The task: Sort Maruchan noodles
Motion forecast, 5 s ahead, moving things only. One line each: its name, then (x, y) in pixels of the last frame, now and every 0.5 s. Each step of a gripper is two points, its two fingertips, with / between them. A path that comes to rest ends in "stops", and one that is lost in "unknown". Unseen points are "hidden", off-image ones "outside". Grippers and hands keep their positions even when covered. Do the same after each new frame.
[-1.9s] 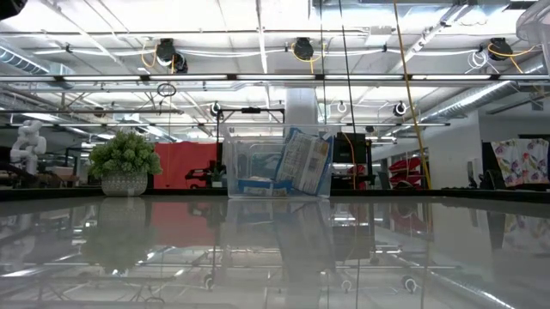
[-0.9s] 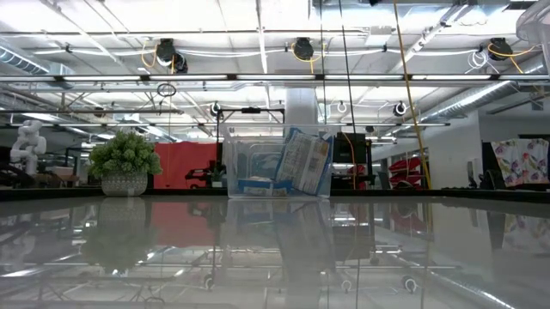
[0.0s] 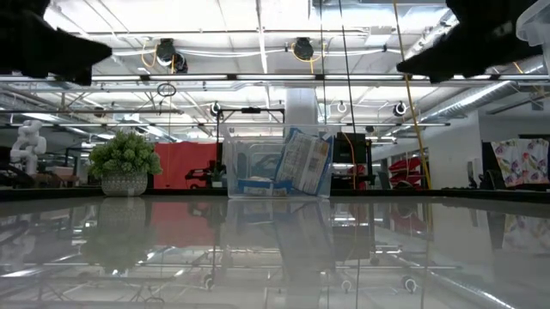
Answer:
robot's left gripper: (110, 48)/(106, 46) (120, 76)/(117, 75) (122, 86)/(119, 84) (124, 95)/(121, 94) (136, 98)/(135, 96) (137, 97)/(135, 96) (138, 97)/(137, 95) (138, 97)/(137, 96) (138, 98)/(137, 97) (135, 78)/(133, 77) (132, 56)/(130, 55)
robot's right gripper: (396, 61)/(396, 61) (408, 78)/(408, 78) (419, 64)/(419, 64) (423, 80)/(423, 80) (422, 77)/(422, 77) (431, 64)/(431, 64) (428, 66)/(428, 66) (425, 80)/(425, 80) (426, 89)/(426, 89) (427, 82)/(427, 82) (427, 81)/(427, 81)

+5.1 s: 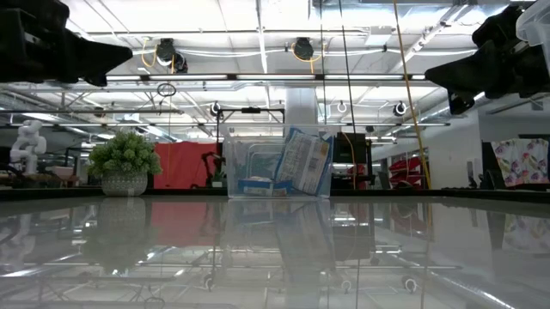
robot's left gripper: (132, 54)/(130, 53) (134, 82)/(132, 81) (135, 87)/(133, 86) stops

